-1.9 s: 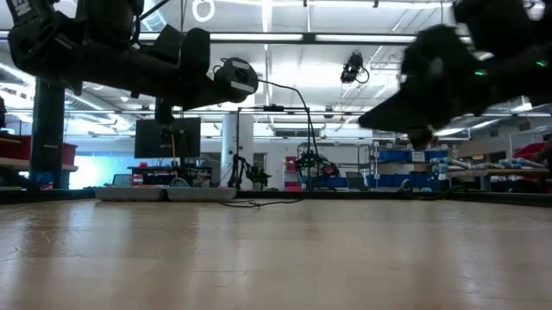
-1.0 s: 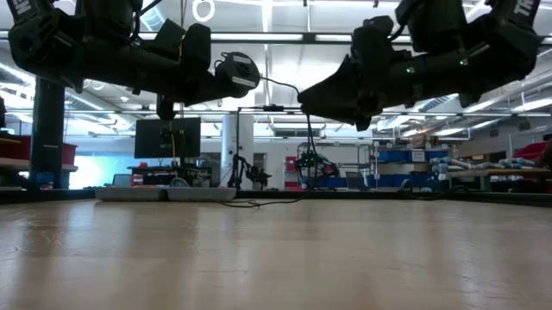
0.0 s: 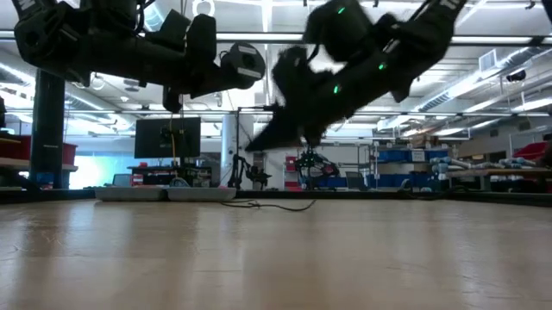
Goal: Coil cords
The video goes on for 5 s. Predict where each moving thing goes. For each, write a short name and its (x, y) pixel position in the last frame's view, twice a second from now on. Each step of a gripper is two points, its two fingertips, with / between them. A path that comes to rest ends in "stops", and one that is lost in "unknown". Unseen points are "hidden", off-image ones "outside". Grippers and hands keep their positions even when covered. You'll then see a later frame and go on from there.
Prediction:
black cable spool with white labels: (242, 65) (246, 73) (250, 80) (254, 83) (257, 70) (260, 57) (259, 59) (258, 65) (257, 64) (251, 64) (241, 65)
thin black cord: (273, 175) (268, 171) (263, 168) (257, 166) (251, 169) (242, 171) (256, 174) (265, 176) (298, 167) (310, 163) (308, 162)
robot's left gripper: (239, 82)/(239, 82) (241, 90)/(241, 90) (244, 103)/(244, 103) (244, 94)/(244, 94) (247, 83)/(247, 83) (253, 73)/(253, 73) (253, 75)/(253, 75) (252, 79)/(252, 79) (252, 78)/(252, 78) (233, 79)/(233, 79) (229, 84)/(229, 84)
robot's right gripper: (247, 148)/(247, 148) (292, 128)/(292, 128) (270, 81)/(270, 81) (253, 56)/(254, 57) (254, 67)/(257, 72) (241, 93)/(242, 93) (252, 117)/(253, 118) (274, 131)/(277, 132) (352, 205)/(355, 205) (366, 139)/(367, 143) (311, 68)/(313, 74)

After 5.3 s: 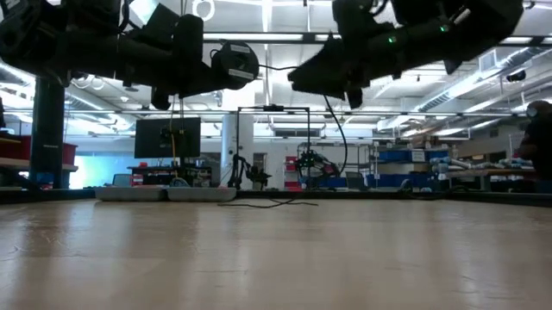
black cable spool with white labels: (235, 65) (235, 65) (235, 65) (235, 64) (236, 63) (236, 69) (244, 78) (258, 85) (260, 107) (261, 157) (261, 177)
thin black cord: (306, 162) (307, 161) (306, 160) (307, 163) (302, 169) (295, 169) (295, 163) (295, 164) (294, 171) (286, 185) (283, 188)
robot's left gripper: (230, 82)/(230, 82) (230, 82)/(230, 82) (230, 83)/(230, 83) (230, 82)/(230, 82) (230, 79)/(230, 79) (233, 80)/(233, 80) (236, 99)/(236, 99) (252, 105)/(252, 105) (250, 120)/(250, 120) (256, 178)/(256, 178) (252, 199)/(252, 199)
robot's right gripper: (289, 78)/(293, 87) (275, 63)/(278, 74) (274, 59)/(276, 71) (280, 76)/(281, 79) (257, 100)/(257, 100) (280, 129)/(280, 129) (261, 66)/(261, 66) (252, 62)/(253, 63) (264, 89)/(266, 91) (267, 150)/(270, 152) (303, 179)/(305, 180)

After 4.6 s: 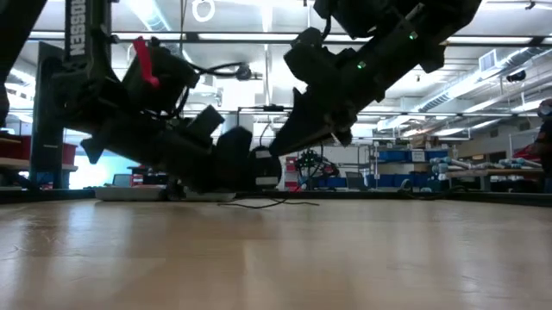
thin black cord: (284, 188) (283, 188) (282, 194) (291, 202) (291, 203) (291, 203) (291, 203) (286, 200) (279, 195) (282, 191) (285, 184)
robot's left gripper: (253, 187)/(253, 187) (252, 199)/(252, 199) (252, 200)/(252, 200) (252, 199)/(252, 199) (253, 199)/(253, 199) (258, 197)/(258, 197) stops
robot's right gripper: (271, 151)/(273, 153) (303, 175)/(305, 176) (312, 81)/(313, 83) (393, 126)/(396, 126) (381, 125)/(381, 126) (353, 162)/(354, 163) (340, 180)/(349, 184) (338, 213)/(342, 212) (300, 160)/(300, 160) (310, 148)/(310, 148) (309, 122)/(309, 122)

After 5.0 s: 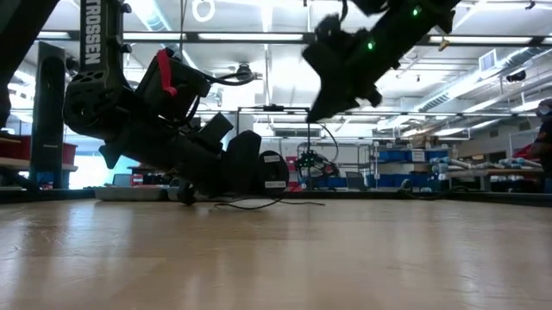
black cable spool with white labels: (268, 173) (270, 174) (272, 169) (281, 166) (280, 176) (279, 183) stops
thin black cord: (285, 184) (279, 189) (272, 205) (278, 204) stops
robot's left gripper: (260, 195)/(260, 195) (263, 193)/(263, 193) (268, 189)/(268, 189) (275, 187)/(275, 187) (270, 201)/(270, 201) stops
robot's right gripper: (309, 122)/(309, 122) (275, 128)/(275, 128) (281, 183)/(281, 183) (316, 198)/(316, 198) (298, 158)/(299, 158) (337, 148)/(337, 148) (332, 121)/(332, 121) (326, 178)/(326, 178) (302, 150)/(305, 154) (289, 170)/(291, 175) (292, 211)/(293, 210)

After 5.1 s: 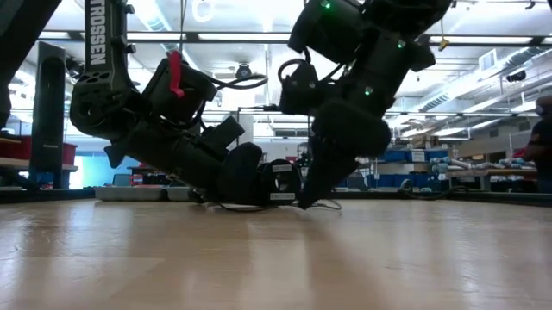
thin black cord: (282, 205) (291, 203) (303, 200) (307, 205) stops
robot's right gripper: (302, 207)/(302, 207) (349, 207)/(348, 207) (364, 184)/(363, 183) (389, 173)/(387, 172) (364, 126)/(364, 126) (296, 77)/(297, 78) (269, 26)/(270, 28) (267, 20)/(268, 22) (269, 28)/(270, 30) (351, 163)/(352, 163) (360, 193)/(363, 192)

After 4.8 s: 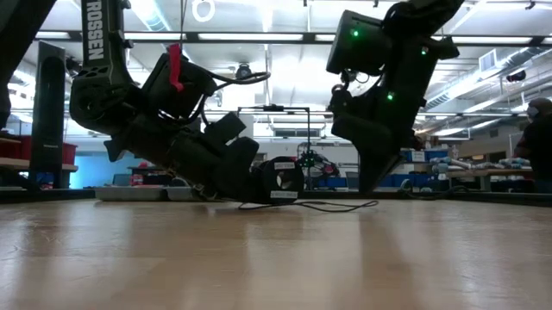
thin black cord: (307, 206) (307, 206) (303, 204) (297, 200) (292, 186) (306, 200) (312, 207) stops
robot's right gripper: (364, 194)/(365, 193) (346, 190)/(353, 188) (359, 211)/(364, 210) (345, 175)/(346, 175) (304, 129)/(304, 129) (298, 147)/(298, 147) (352, 185)/(354, 186) (372, 196)/(383, 199) (374, 195)/(387, 197) (378, 215)/(392, 217) (380, 201)/(380, 201)

